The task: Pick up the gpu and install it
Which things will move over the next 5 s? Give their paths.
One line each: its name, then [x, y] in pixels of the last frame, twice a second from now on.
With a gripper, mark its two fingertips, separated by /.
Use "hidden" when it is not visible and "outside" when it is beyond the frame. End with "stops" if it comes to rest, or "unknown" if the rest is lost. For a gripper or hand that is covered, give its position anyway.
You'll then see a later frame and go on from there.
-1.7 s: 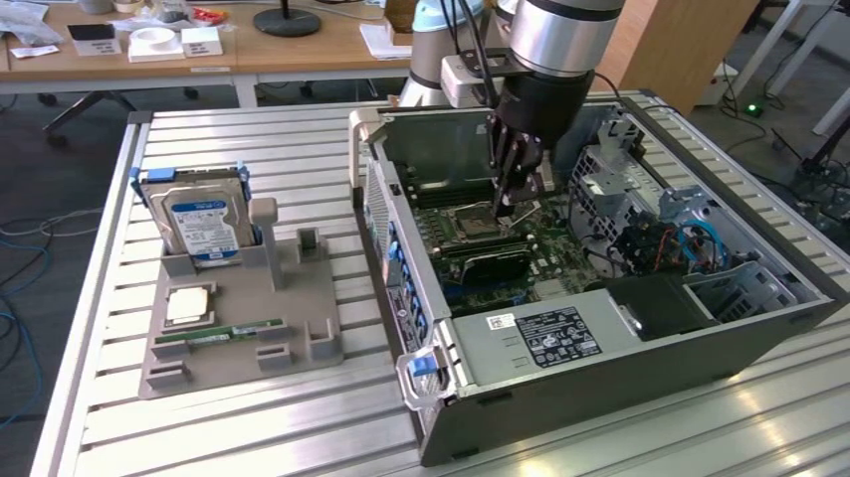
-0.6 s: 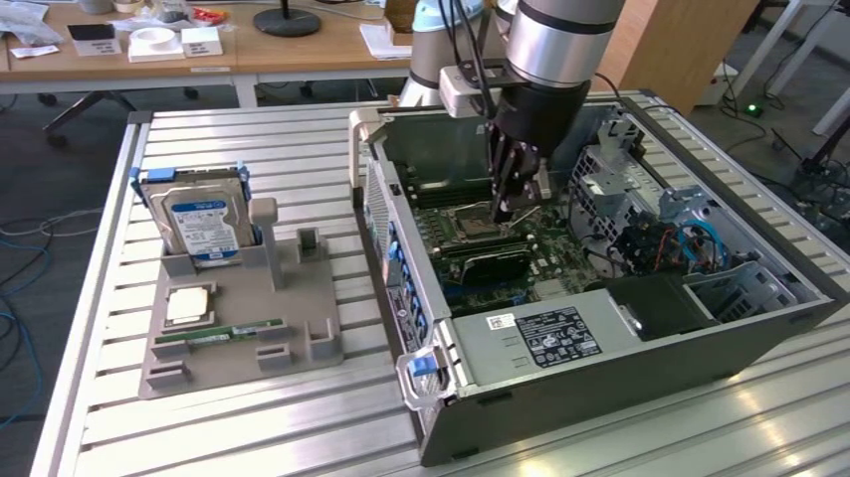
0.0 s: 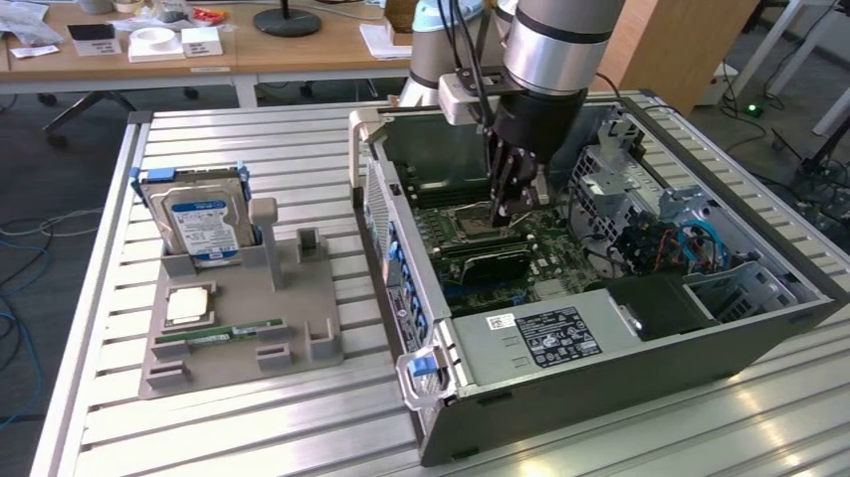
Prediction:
gripper: [496, 223]/[497, 223] [496, 223]/[496, 224] [495, 224]/[495, 225] [493, 227]/[493, 227] [491, 232]/[491, 232] [489, 237]/[490, 238] [488, 240]/[489, 241] [488, 242]/[488, 242] stops

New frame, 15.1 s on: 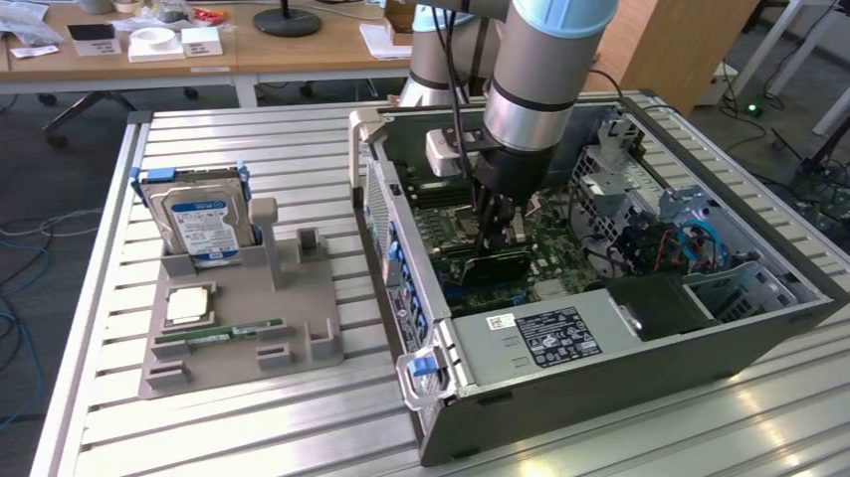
gripper: [482, 253]/[482, 254] [482, 253]/[482, 254] [481, 253]/[481, 254] [481, 254]/[481, 254] [481, 254]/[481, 254] [481, 254]/[481, 254] [481, 254]/[481, 254] [481, 253]/[481, 253] [483, 247]/[483, 248] [484, 242]/[484, 242] [486, 236]/[486, 236]

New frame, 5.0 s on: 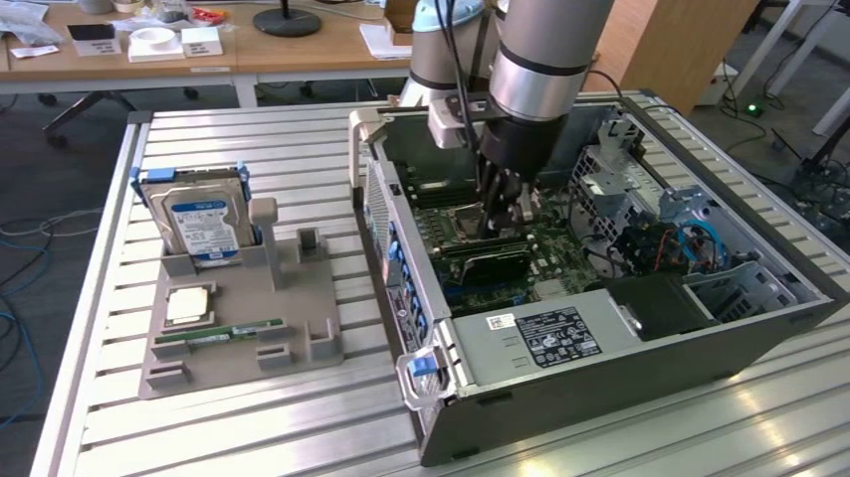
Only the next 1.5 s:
gripper: [486, 236]/[486, 236] [489, 226]/[489, 226] [492, 217]/[492, 217] [493, 213]/[493, 213]

